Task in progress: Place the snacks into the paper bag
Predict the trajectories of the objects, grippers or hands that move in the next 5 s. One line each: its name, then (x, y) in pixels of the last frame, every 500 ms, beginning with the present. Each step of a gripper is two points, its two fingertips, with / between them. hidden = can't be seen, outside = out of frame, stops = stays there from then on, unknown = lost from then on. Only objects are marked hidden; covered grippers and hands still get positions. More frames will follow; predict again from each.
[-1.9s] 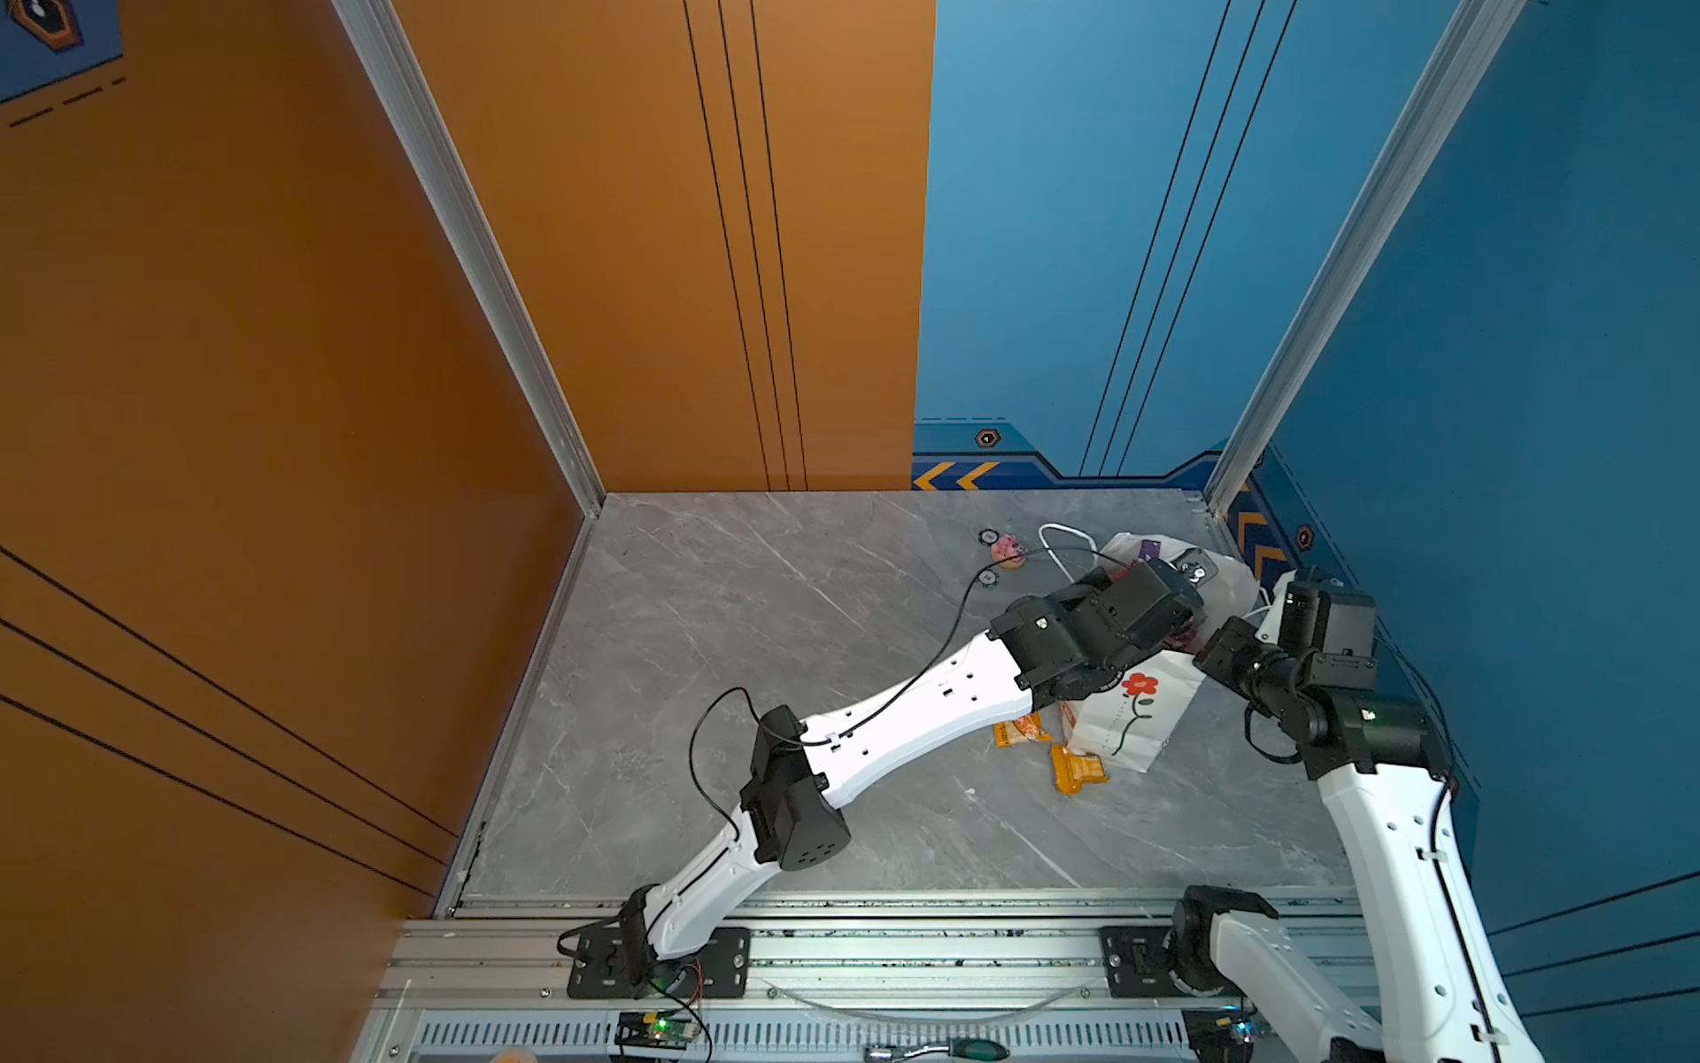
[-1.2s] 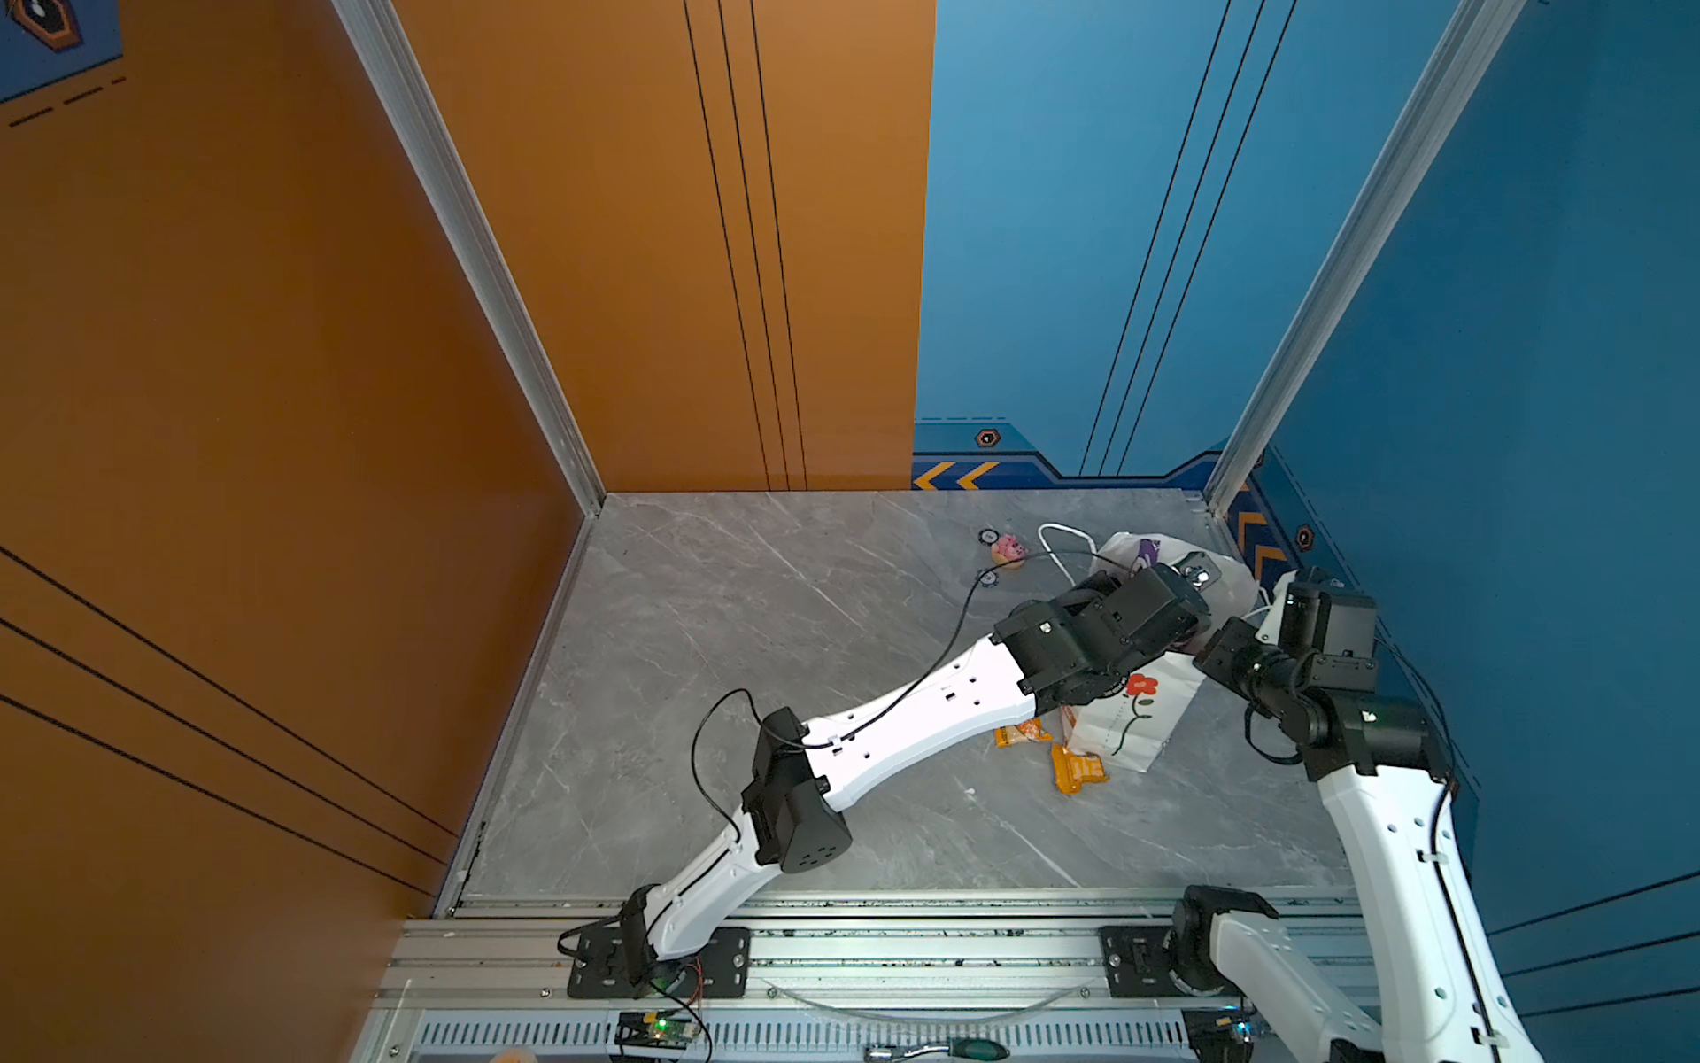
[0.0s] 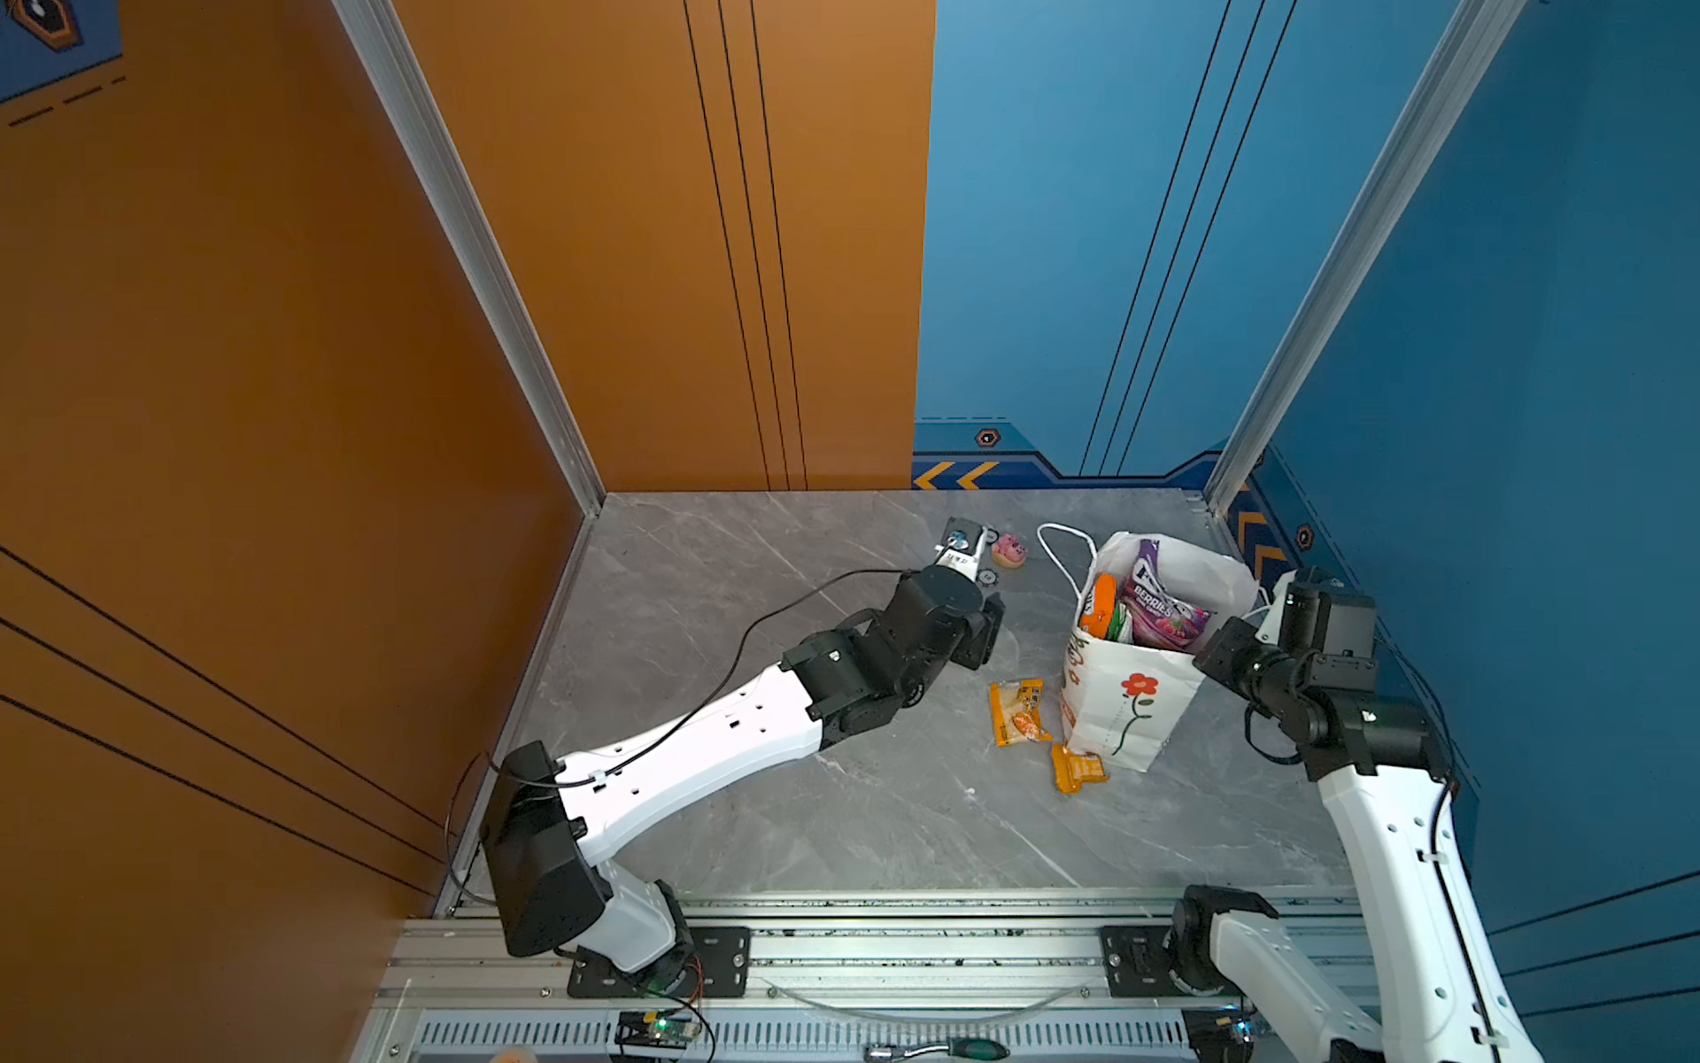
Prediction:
orange printed snack packet: (1017, 712) (1017, 712) (1017, 712) (1015, 712) (1008, 711) (1001, 710) (951, 696) (916, 640) (919, 579) (1012, 559) (1080, 554)
robot's left gripper: (942, 579)/(993, 598) (907, 630)/(954, 629) (946, 703)/(991, 698) (985, 711)/(1029, 707) (998, 721)/(1014, 722) (979, 720)/(980, 720) (933, 709)/(934, 709) (903, 659)/(905, 659) (909, 599)/(910, 599) (985, 564)/(987, 564) (1085, 580)/(1087, 580)

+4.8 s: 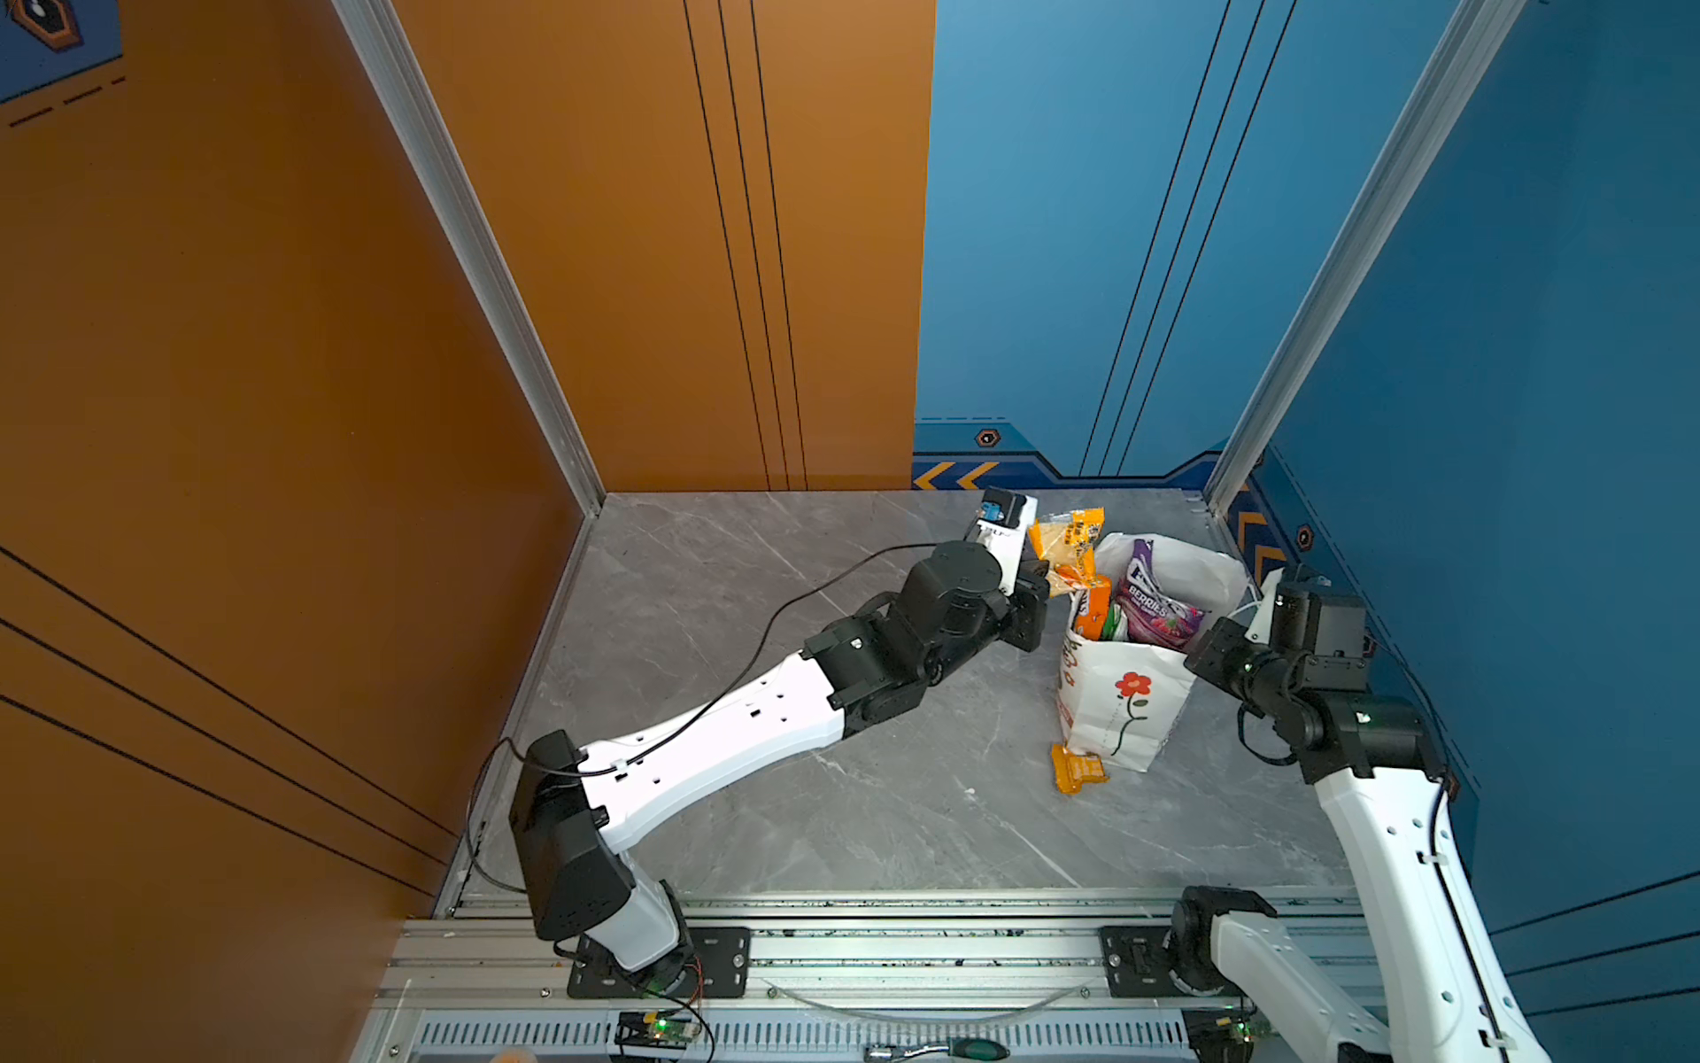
orange printed snack packet: (1068, 547) (1099, 563) (1131, 578) (1150, 587) hidden hidden hidden hidden hidden hidden hidden
robot's left gripper: (1046, 567)/(1048, 568) (1111, 592)/(1112, 593) (1114, 599)/(1116, 600) (1115, 604)/(1116, 605) (1102, 594)/(1127, 612) (1032, 592)/(1079, 623) (928, 669)/(985, 685) (972, 735)/(1023, 736) (1021, 752)/(1056, 749) (1051, 761)/(1067, 759) (1058, 760)/(1058, 760)

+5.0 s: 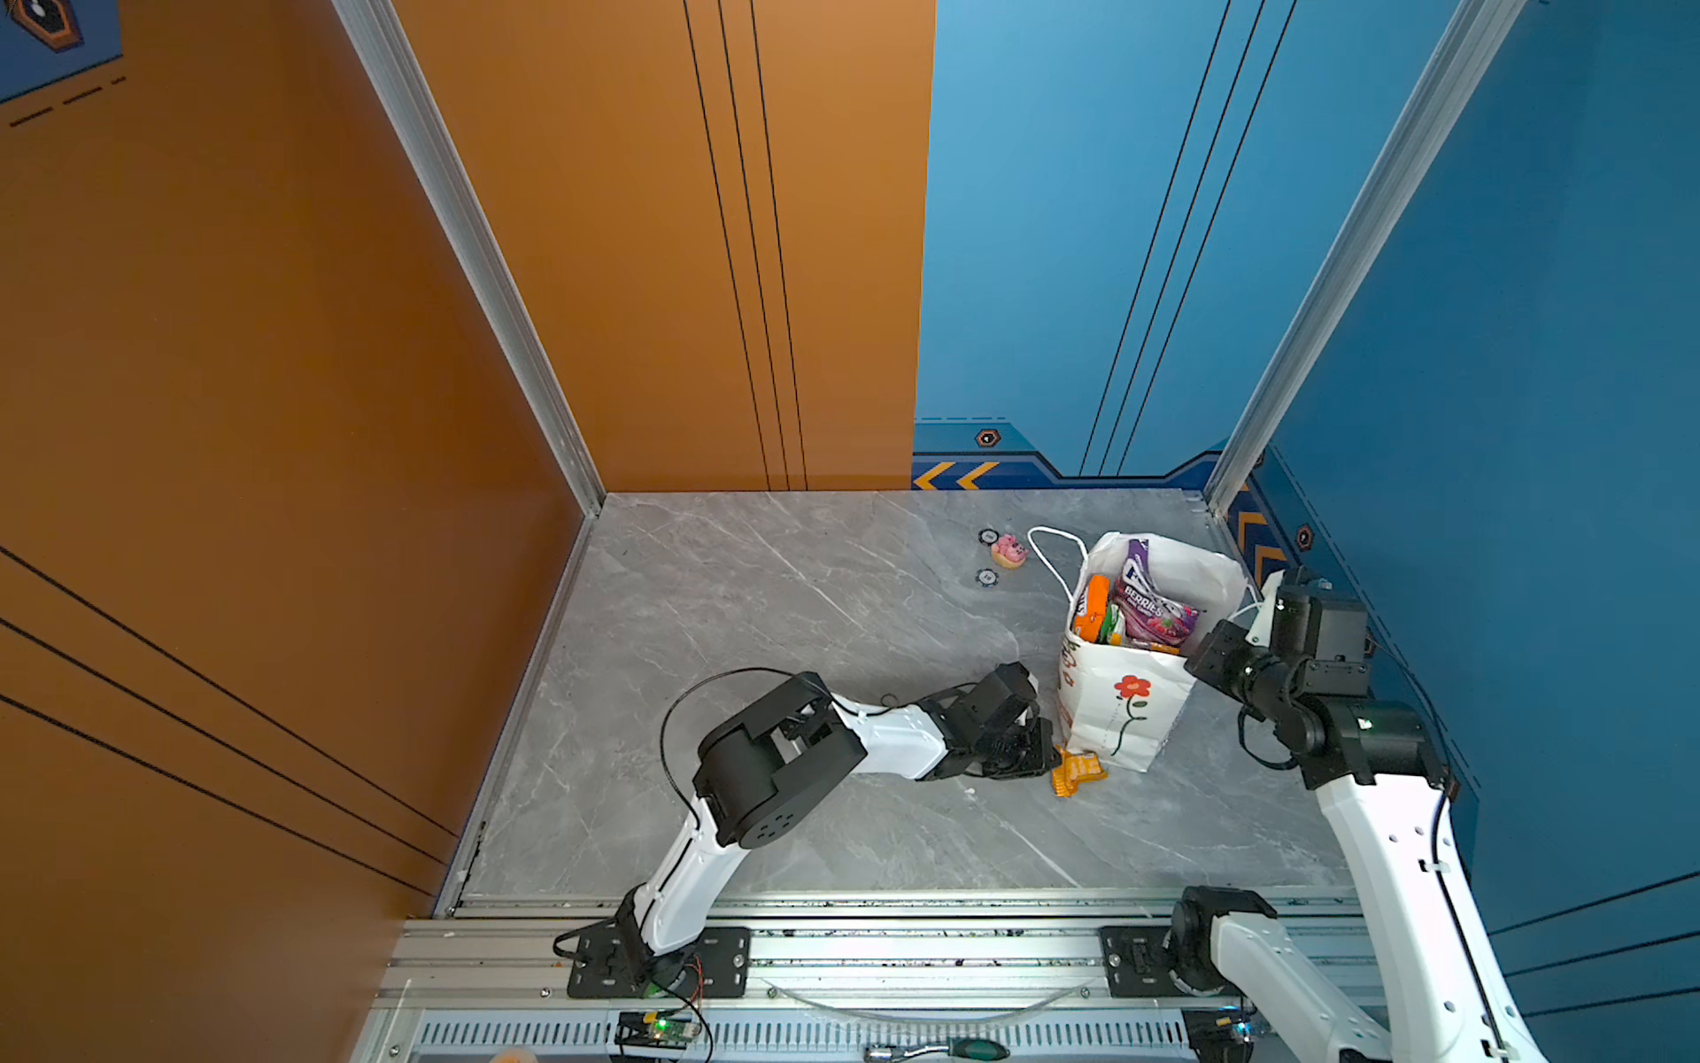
small orange snack packet: (1076, 773) (1040, 736) (1004, 699) (983, 632) (1028, 563) (1103, 588) (1150, 614) hidden hidden (1127, 632) (1122, 631)
robot's left gripper: (1058, 760)/(1058, 760) (1022, 750)/(1022, 750) (988, 691)/(989, 691) (964, 623)/(964, 624) (1007, 559)/(1008, 559) (1084, 576)/(1085, 576) (1122, 592)/(1123, 593) (1124, 592)/(1126, 593) (1102, 586)/(1135, 606) (1057, 569)/(1102, 590) (1039, 563)/(1088, 583)

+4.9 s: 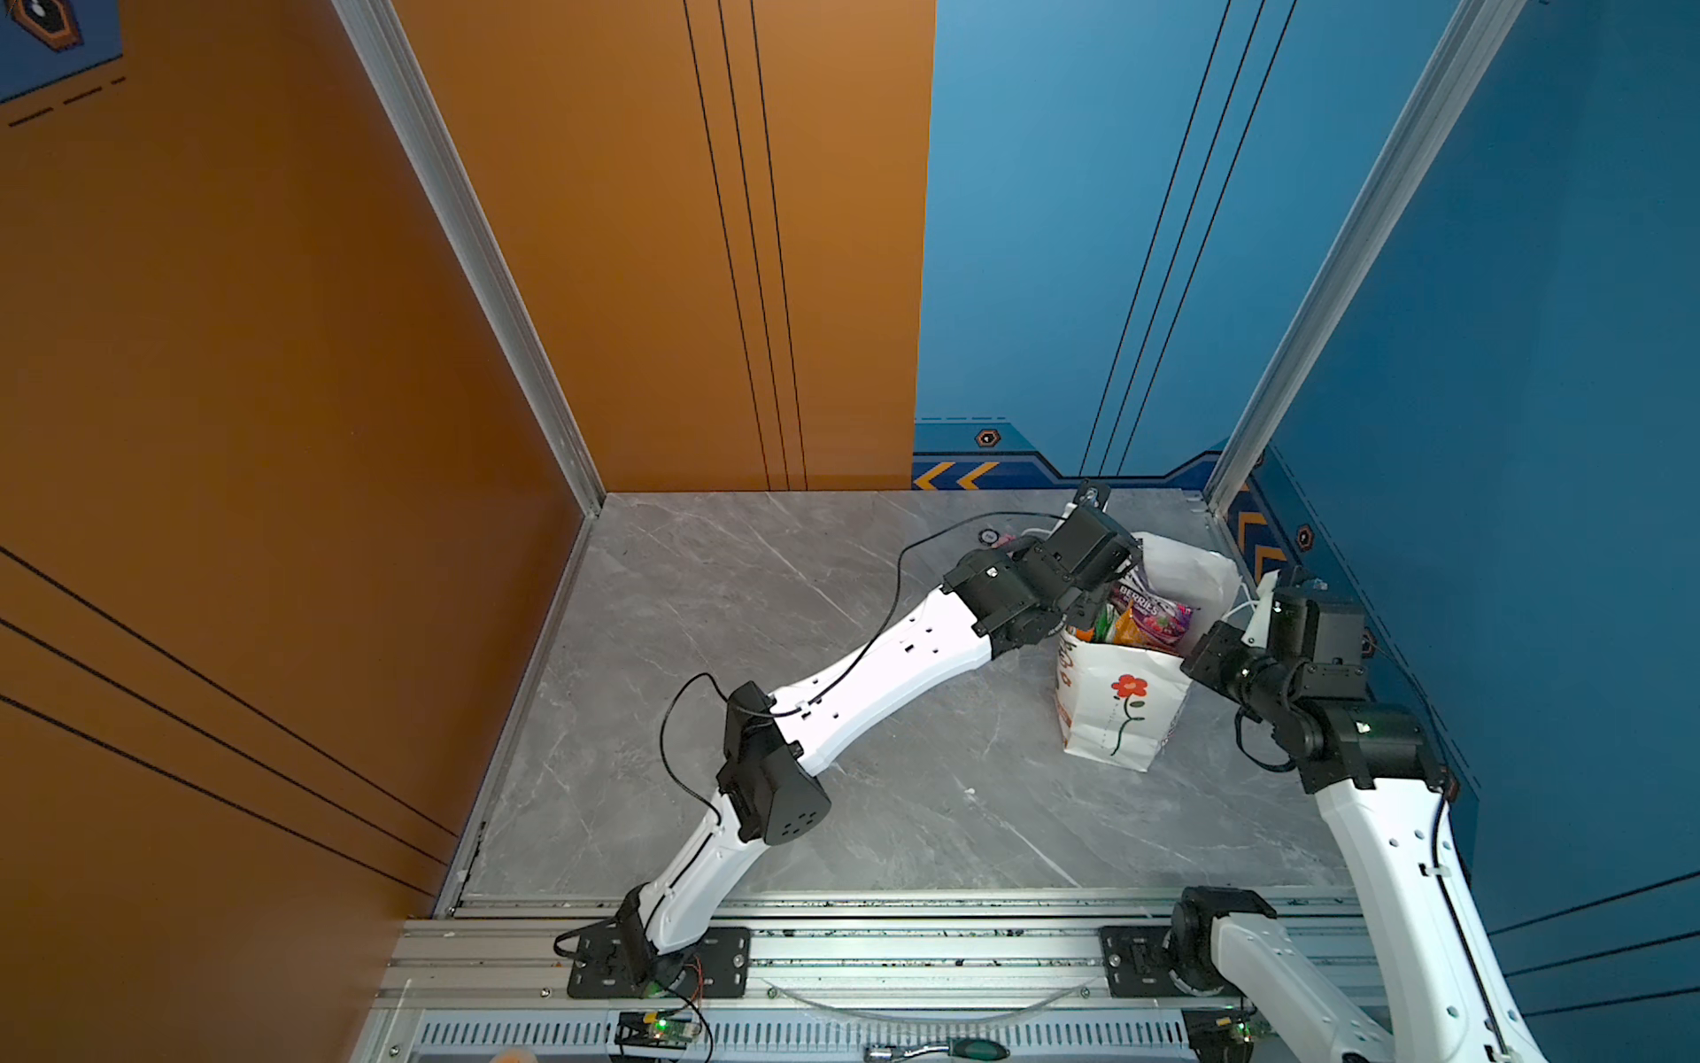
white paper bag with red flower: (1137, 646) (1123, 641) (1088, 622) (989, 589) (911, 614) stops
small orange snack packet: (1124, 632) (1111, 625) (1078, 609) (981, 587) (902, 608) stops
purple snack packet: (1150, 609) (1136, 602) (1100, 582) (996, 547) (908, 569) stops
robot's left gripper: (1041, 560)/(1090, 580) (1059, 582)/(1069, 585) (1051, 574)/(1052, 574) (919, 534)/(920, 534) (840, 577)/(841, 577) (857, 560)/(873, 558) (829, 553)/(885, 546) (785, 551)/(860, 544) (631, 621)/(710, 597) (631, 651)/(699, 641) (657, 650)/(720, 645)
robot's right gripper: (1201, 645)/(1201, 645) (1187, 641)/(1187, 641) (1147, 614)/(1147, 614) (1029, 563)/(1029, 563) (948, 589)/(948, 589) (955, 567)/(985, 570) (963, 555)/(1012, 561) (998, 541)/(1065, 547) (1144, 586)/(1216, 610) (1135, 632)/(1201, 648) (1119, 632)/(1183, 643)

